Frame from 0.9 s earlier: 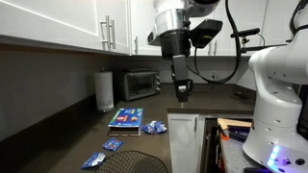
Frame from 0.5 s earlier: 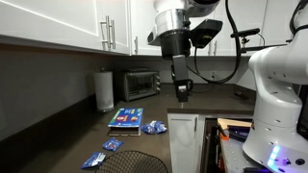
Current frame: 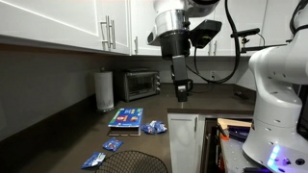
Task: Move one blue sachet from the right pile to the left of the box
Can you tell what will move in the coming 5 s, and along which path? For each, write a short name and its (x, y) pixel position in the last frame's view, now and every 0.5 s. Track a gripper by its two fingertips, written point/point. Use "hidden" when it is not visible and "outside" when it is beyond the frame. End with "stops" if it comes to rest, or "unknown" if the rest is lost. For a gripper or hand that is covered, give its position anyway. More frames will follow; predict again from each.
gripper: (180, 97)/(183, 101) (175, 91)/(174, 92) (170, 91)/(167, 91) (161, 94)/(156, 98) (162, 98)/(157, 102) (163, 103)/(158, 108) (162, 112)/(157, 118) (160, 120)/(156, 127) (160, 123)/(155, 129) (159, 125)/(158, 128) (158, 124)/(157, 125)

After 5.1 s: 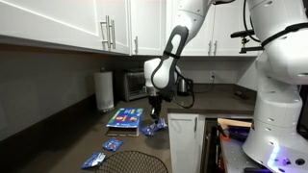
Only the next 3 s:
blue sachet: (161, 124) (158, 122) (146, 129) (135, 136) (128, 150) stops
gripper: (158, 123)/(157, 123) (154, 120)/(154, 121) (142, 127)/(142, 128) (129, 134)/(129, 135) (127, 132)/(126, 138) (139, 122)/(137, 133) (153, 116)/(153, 126)

